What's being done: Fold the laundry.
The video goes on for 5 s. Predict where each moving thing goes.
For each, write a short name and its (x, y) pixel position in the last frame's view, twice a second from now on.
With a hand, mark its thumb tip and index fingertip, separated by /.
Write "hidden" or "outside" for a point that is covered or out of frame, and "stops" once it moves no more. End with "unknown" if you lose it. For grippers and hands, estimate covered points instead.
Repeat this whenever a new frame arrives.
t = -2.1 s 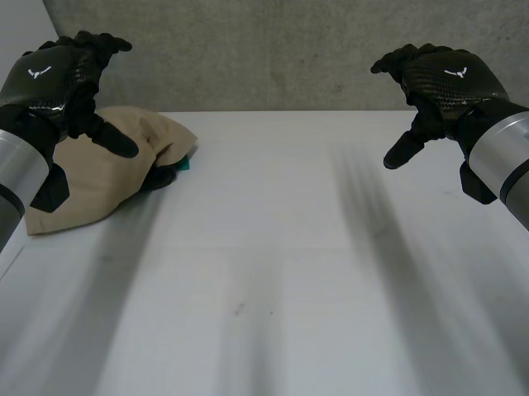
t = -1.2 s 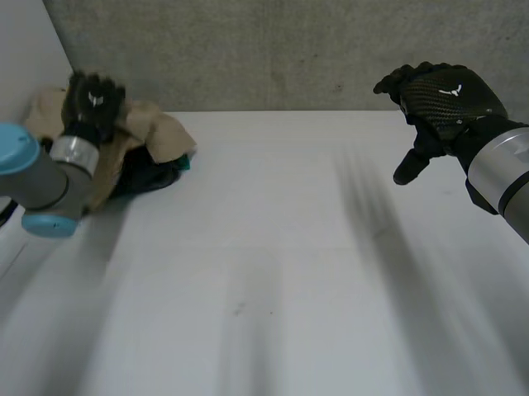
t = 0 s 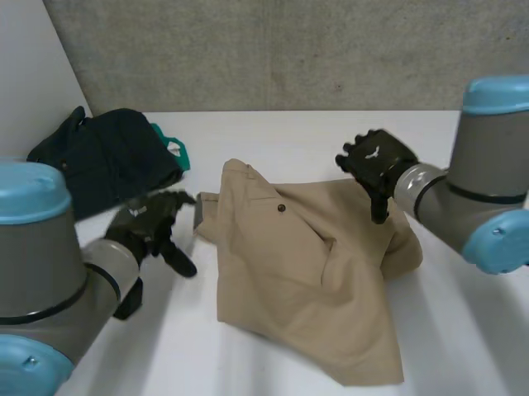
tan shorts: (311, 261) (315, 263) (271, 272) (264, 276) (276, 199) (320, 173) (332, 172) (334, 172) (339, 172) (315, 191) (274, 224)
left robot hand: (193, 273)/(194, 201) (221, 263)/(224, 242) (192, 196)/(195, 184) (191, 191)/(195, 179) (184, 110)/(190, 97) (201, 133)/(206, 85) (208, 188)/(210, 145) (218, 230)/(220, 190) (236, 237)/(237, 194) (215, 195)/(217, 175) (177, 163)/(186, 144)
right robot hand: (379, 219)/(338, 160) (389, 235)/(355, 199) (337, 281)/(315, 250) (335, 216)/(305, 166) (342, 90)/(324, 62) (355, 110)/(336, 76) (355, 117)/(334, 80) (355, 111)/(335, 74) (360, 106)/(342, 69) (376, 131)/(356, 100) (398, 172)/(377, 150)

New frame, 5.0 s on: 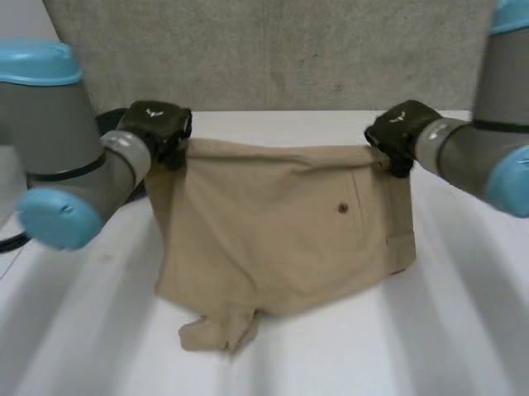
tan shorts: (274, 224) (248, 17) (264, 183) (267, 210) (269, 236) (271, 262) (271, 262) (271, 262) (273, 243) (278, 226) (283, 208)
left robot hand: (177, 163)/(186, 144) outside (192, 241)/(205, 213) (190, 236)/(204, 209) (188, 230)/(202, 206) (187, 225)/(201, 202) (161, 271)/(183, 221) (170, 317)/(186, 285) (181, 279)/(198, 235) (197, 252)/(215, 194) (212, 225)/(232, 153)
right robot hand: (398, 172)/(377, 150) outside (369, 210)/(347, 180) (385, 244)/(358, 210) (401, 278)/(369, 240) (417, 312)/(379, 271) (419, 310)/(379, 268) (421, 308)/(378, 264) (412, 290)/(378, 246) (400, 272)/(377, 228) (388, 254)/(376, 210)

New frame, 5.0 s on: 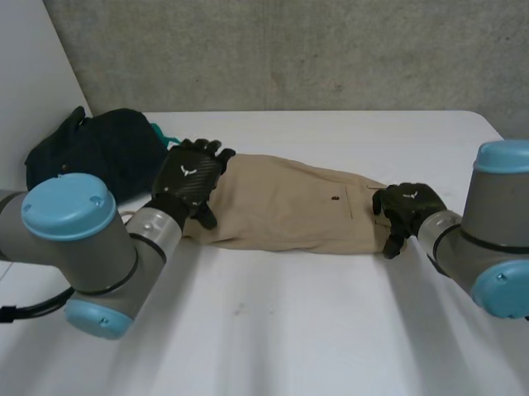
tan shorts: (283, 208) (286, 209) (290, 210) (292, 220) (293, 223) (292, 223) (287, 221) (314, 204) (382, 179) (431, 177) (481, 176)
left robot hand: (212, 225)/(232, 153) (197, 211)/(212, 136) (182, 197)/(192, 119) (257, 216)/(277, 146) (269, 214)/(298, 138) (261, 208)/(299, 125) (263, 235)/(308, 150) (263, 237)/(307, 151) (240, 222)/(282, 139) (184, 178)/(222, 104) (128, 135)/(162, 68)
right robot hand: (388, 254)/(376, 210) (327, 245)/(310, 214) (265, 237)/(244, 219) (314, 221)/(294, 167) (345, 237)/(330, 174) (359, 262)/(351, 198) (328, 262)/(326, 209) (352, 216)/(351, 182) (403, 171)/(398, 142) (403, 166)/(391, 123) (403, 161)/(385, 103)

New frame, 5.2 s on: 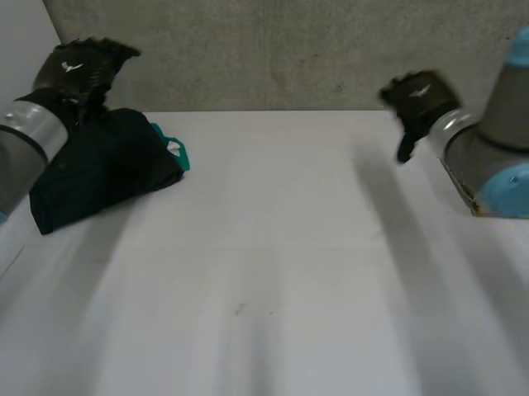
dark navy shorts: (99, 166) (99, 166) (150, 136) (256, 219) (267, 200) (277, 181) (318, 231) (318, 230) (318, 229) (312, 227) (307, 225)
left robot hand: (106, 117)/(138, 54) (79, 183)/(84, 157) (187, 132)/(198, 97) (231, 188)/(251, 100) (219, 168)/(240, 99) (207, 148)/(229, 99) (260, 223)/(277, 188) (236, 263)/(252, 205) (223, 267)/(246, 216) (220, 258)/(238, 217) (218, 248)/(230, 218)
right robot hand: (403, 159)/(382, 95) (368, 259)/(331, 192) (400, 239)/(372, 171) (417, 229)/(393, 159) (405, 177)/(382, 125) (393, 124)/(371, 90) (351, 153)/(333, 130) (348, 240)/(329, 187) (328, 303)/(312, 227) (308, 309)/(291, 246) (288, 314)/(269, 265)

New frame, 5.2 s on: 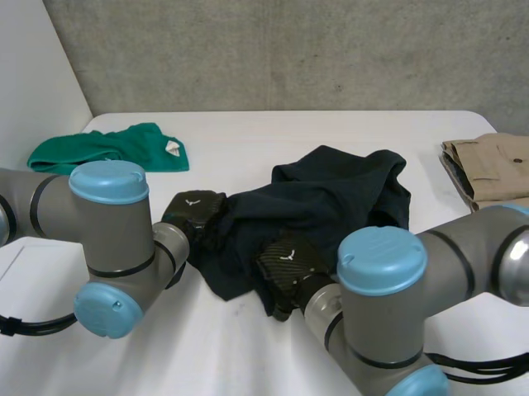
dark navy shorts: (304, 224) (300, 202) (296, 136) (274, 172) (283, 187) (291, 202) (298, 214) (299, 209) (301, 205) (295, 168) (285, 111)
left robot hand: (217, 244)/(227, 219) (195, 201)/(206, 177) (132, 54)/(148, 24) (121, 41)/(141, 21) (147, 140)/(166, 106) (173, 240)/(191, 192) (194, 313)/(212, 256) (199, 284)/(216, 240) (204, 254)/(221, 223) (193, 205)/(209, 176) (172, 142)/(185, 109)
right robot hand: (280, 317)/(260, 272) (312, 247)/(290, 212) (431, 61)/(403, 34) (433, 91)/(407, 66) (425, 167)/(398, 131) (418, 244)/(388, 195) (412, 300)/(380, 244) (412, 279)/(380, 233) (412, 258)/(380, 222) (414, 206)/(385, 176) (418, 133)/(393, 105)

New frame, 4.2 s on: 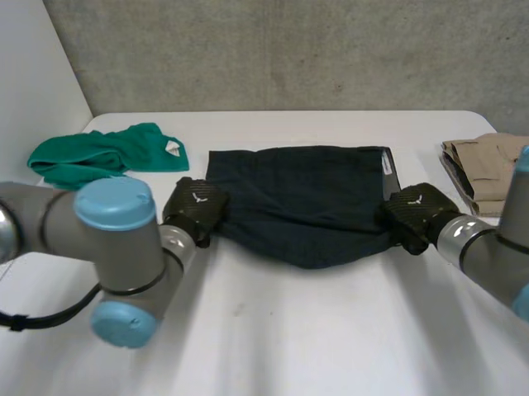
dark navy shorts: (302, 203) (291, 145) (281, 87) (273, 54) (276, 117) (279, 180) (279, 230) (272, 224) stops
left robot hand: (206, 243)/(223, 216) (185, 180)/(200, 149) (164, 116)/(176, 82) (150, 75)/(160, 39) (164, 120)/(174, 88) (179, 166)/(188, 138) (189, 200)/(198, 172) (179, 204)/(191, 162) (162, 263)/(183, 208) (158, 271)/(180, 231) (163, 267)/(184, 212)
right robot hand: (412, 249)/(380, 218) (416, 177)/(389, 147) (419, 104)/(397, 77) (419, 56)/(400, 31) (404, 108)/(384, 81) (389, 159)/(368, 131) (376, 195)/(354, 162) (372, 190)/(355, 144) (383, 266)/(361, 212) (377, 262)/(359, 216) (379, 262)/(362, 214)

